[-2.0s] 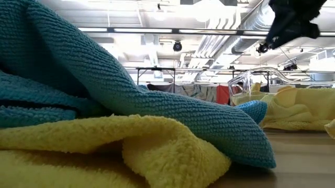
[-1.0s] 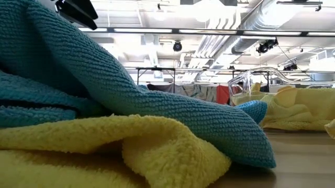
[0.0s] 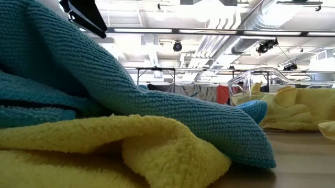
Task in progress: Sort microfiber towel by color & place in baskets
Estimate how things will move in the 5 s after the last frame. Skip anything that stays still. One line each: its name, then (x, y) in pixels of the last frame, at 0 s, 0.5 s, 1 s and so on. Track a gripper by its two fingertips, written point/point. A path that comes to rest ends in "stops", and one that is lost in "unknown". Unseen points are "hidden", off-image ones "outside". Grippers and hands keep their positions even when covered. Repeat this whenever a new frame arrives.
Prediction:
yellow microfiber towel: (330, 130) (332, 97) (285, 31) (291, 52) (291, 52) (299, 73) (304, 86) stops
robot's left gripper: (106, 37)/(107, 32) (106, 37)/(107, 32) (107, 37)/(108, 31) (107, 37)/(108, 31) (109, 35)/(110, 29) (113, 32)/(114, 25) (114, 30)/(116, 24) (114, 31)/(116, 24) (114, 31)/(116, 24) (115, 30)/(116, 23) (133, 15)/(133, 9)
robot's right gripper: outside outside outside outside outside (333, 49)/(333, 49) outside outside outside (309, 59)/(309, 61) (297, 54)/(298, 56)

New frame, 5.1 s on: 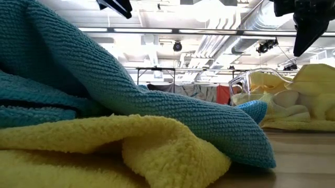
blue microfiber towel: (102, 91) (102, 91) (102, 92) (104, 97) (86, 47) (29, 37) (3, 54) (1, 45) hidden hidden hidden
robot's left gripper: (130, 18)/(131, 14) (109, 30)/(110, 22) (88, 96)/(95, 89) (86, 94)/(87, 94) outside outside outside outside outside outside outside
robot's right gripper: (296, 54)/(297, 56) (298, 55)/(299, 57) (298, 55)/(298, 57) (298, 55)/(297, 57) (291, 55)/(291, 56) (284, 53)/(288, 54) (273, 50)/(280, 53) (268, 54)/(275, 56) (269, 56)/(275, 58) (272, 57)/(276, 58) (264, 53)/(268, 56)

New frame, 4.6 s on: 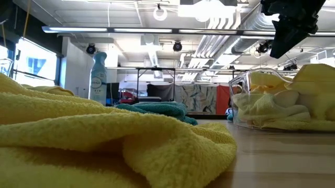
robot's left gripper: outside outside outside outside outside (6, 29)/outside (17, 27)/(11, 17) (21, 28)/(16, 18) (31, 29)/(27, 19) (33, 32)/(29, 24) (41, 32)/(37, 25)
robot's right gripper: (272, 57)/(276, 58) (262, 52)/(266, 55) (257, 50)/(262, 53) (257, 50)/(262, 53) (246, 42)/(251, 47) (184, 25)/(188, 32) (155, 62)/(160, 64) (153, 108)/(158, 108) (154, 124)/(158, 123) (158, 92)/(159, 92) (186, 19)/(186, 19)

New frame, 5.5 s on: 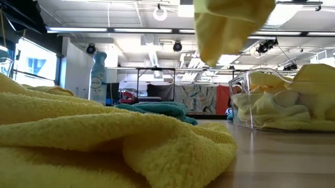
yellow microfiber towel: (305, 87) (305, 87) (308, 93) (310, 100) stops
yellow microfiber towel: (230, 22) (274, 44) (280, 76) (278, 92) (280, 89) (280, 84) stops
teal microfiber towel: (152, 111) (152, 111) (152, 111) (152, 111) (152, 111) (152, 111) (152, 111) (151, 111) (151, 111) (146, 103) (139, 46)
robot's left gripper: (46, 31)/(43, 24) (49, 29)/(47, 22) (54, 29)/(53, 22) (55, 29)/(54, 22) (55, 30)/(54, 23) (75, 27)/(77, 20) (96, 31)/(99, 24) (151, 56)/(153, 53) (156, 109)/(155, 110) (156, 94)/(156, 94) (140, 7)/(140, 7)
robot's right gripper: outside (298, 25)/(298, 25) (271, 79)/(271, 79) (276, 107)/(277, 107) (277, 95)/(281, 97) (275, 50)/(278, 54) (274, 53)/(277, 56) (272, 52)/(276, 55) stops

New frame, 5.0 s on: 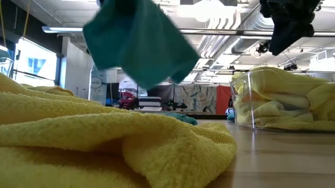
teal microfiber towel: (139, 42) (79, 20) (22, 13) hidden hidden hidden hidden hidden hidden hidden hidden
robot's left gripper: (139, 2)/(139, 2) outside outside outside outside outside outside outside outside outside outside
robot's right gripper: (271, 53)/(274, 55) (270, 52)/(272, 54) (263, 50)/(267, 53) (259, 48)/(265, 52) (257, 47)/(263, 51) stops

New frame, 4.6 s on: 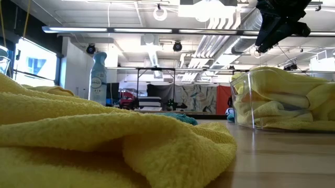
yellow microfiber towel: (105, 145) (105, 145) (105, 145) (105, 145) (105, 145) (105, 144) (122, 140) (177, 92) (216, 40) (257, 27) (301, 55)
robot's left gripper: outside outside outside (39, 20)/(30, 12) (44, 22)/(36, 15) (25, 21)/(14, 13) (23, 20)/(12, 12) (28, 20)/(18, 13) (42, 19)/(35, 13) (56, 24)/(52, 19) (72, 28)/(71, 23)
robot's right gripper: (257, 46)/(261, 50) (256, 46)/(261, 50) (217, 23)/(219, 31) (201, 21)/(201, 30) (150, 46)/(150, 52) (129, 113)/(131, 113) (170, 154)/(169, 151) (203, 81)/(203, 81) outside (279, 7)/(279, 7) outside

